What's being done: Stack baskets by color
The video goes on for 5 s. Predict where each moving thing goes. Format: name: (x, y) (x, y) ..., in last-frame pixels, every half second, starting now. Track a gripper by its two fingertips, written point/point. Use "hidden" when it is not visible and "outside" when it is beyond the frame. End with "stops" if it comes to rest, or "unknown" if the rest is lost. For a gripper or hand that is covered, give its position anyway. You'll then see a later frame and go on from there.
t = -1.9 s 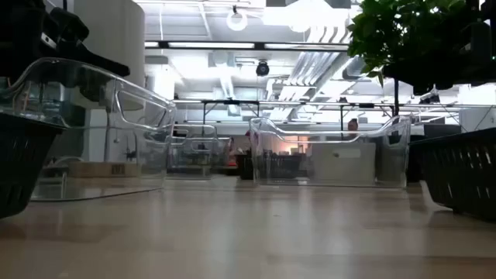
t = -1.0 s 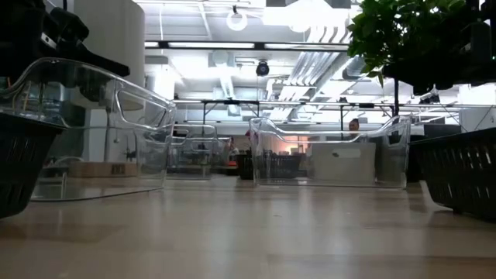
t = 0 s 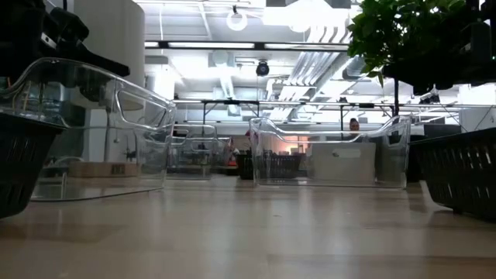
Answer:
robot's left gripper: (129, 65)/(129, 65) (129, 66)/(129, 65) (130, 49)/(130, 49) outside outside outside outside outside outside (124, 46)/(120, 44) (125, 111)/(104, 111)
robot's right gripper: (382, 73)/(382, 73) (382, 73)/(382, 73) (382, 73)/(382, 73) (382, 73)/(382, 73) (382, 73)/(382, 73) (400, 2)/(400, 2) outside outside outside outside outside/(368, 9)

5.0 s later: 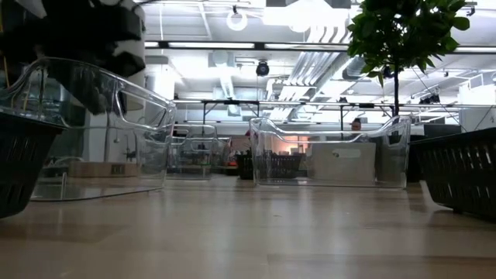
clear plastic bin: (87, 132) (87, 132) (90, 132) (112, 51) (186, 31) (194, 63) (192, 79) (192, 89) (201, 99) stops
robot's left gripper: (125, 111)/(104, 111) (122, 144)/(100, 148) (112, 146)/(111, 146) (157, 57)/(157, 57) (188, 33)/(188, 33) (170, 58)/(170, 58) (167, 77)/(167, 77) (167, 78)/(167, 78) (179, 88)/(179, 88) (175, 89)/(175, 89) (159, 84)/(159, 84)

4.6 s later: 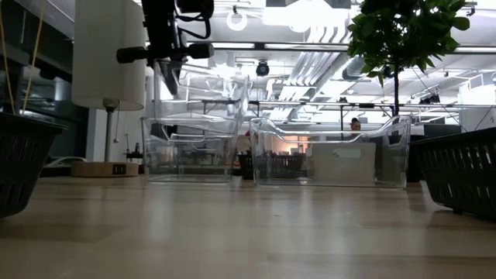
clear plastic bin: (201, 99) (198, 101) (195, 103) (191, 107) (188, 121) (184, 133) stops
robot's left gripper: (174, 89)/(174, 89) (159, 84)/(159, 84) (164, 88)/(164, 88) (166, 97)/(166, 97) (162, 96)/(171, 96) (183, 66)/(195, 62) outside outside outside outside outside
robot's right gripper: (363, 1)/(362, 12) (363, 1)/(362, 12) (363, 1)/(362, 12) (363, 1)/(362, 11) outside/(361, 10) outside/(355, 2) outside outside (331, 46)/(330, 63) (357, 132)/(351, 132) (343, 152)/(342, 150)

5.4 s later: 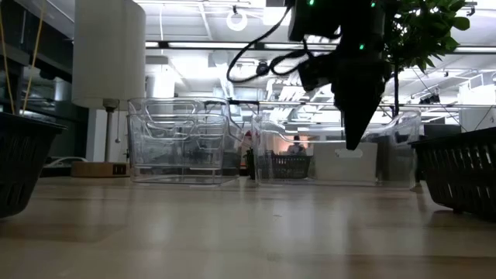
clear plastic bin: (336, 152) (281, 71) (209, 11) (193, 55) (199, 72) (193, 76) (187, 79) (182, 79) (182, 90) (182, 106) (182, 109)
robot's right gripper: (351, 147)/(351, 147) (302, 3)/(302, 3) (238, 13)/(238, 13) (243, 62)/(243, 62) (252, 69)/(252, 69) (257, 97)/(257, 97) (244, 83)/(244, 83) (245, 86)/(245, 86) (243, 85)/(237, 83) (247, 47)/(235, 45) (288, 84)/(287, 84)

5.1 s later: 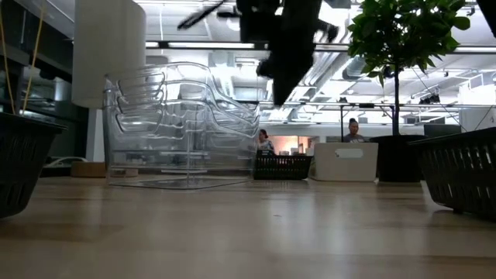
clear plastic bin: (181, 127) (176, 127) (172, 128) stops
clear plastic bin: (181, 146) (176, 146) (172, 146) stops
clear plastic bin: (182, 110) (178, 111) (173, 111) stops
black slotted basket: (279, 167) (279, 167) (279, 167) (279, 167) (279, 167) (279, 167) (279, 167) (279, 160) (278, 153) (278, 145) (273, 84)
robot's right gripper: (275, 111)/(275, 111) (250, 138)/(250, 138) (259, 123)/(259, 123) (261, 62)/(261, 62) (256, 24)/(256, 24) (254, 16)/(254, 16) (278, 92)/(280, 95) (281, 155)/(281, 148) (286, 173)/(286, 168) (284, 156)/(284, 156) (274, 88)/(274, 88)

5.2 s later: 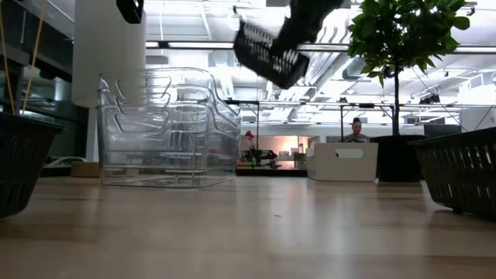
black slotted basket: (270, 55) (352, 74) (433, 93) (463, 125) (461, 157) stops
robot's right gripper: (270, 54)/(270, 54) outside outside outside outside outside (457, 51)/(443, 68) (312, 25)/(317, 61) (270, 10)/(275, 36) (263, 10)/(268, 34) (263, 7)/(268, 32)

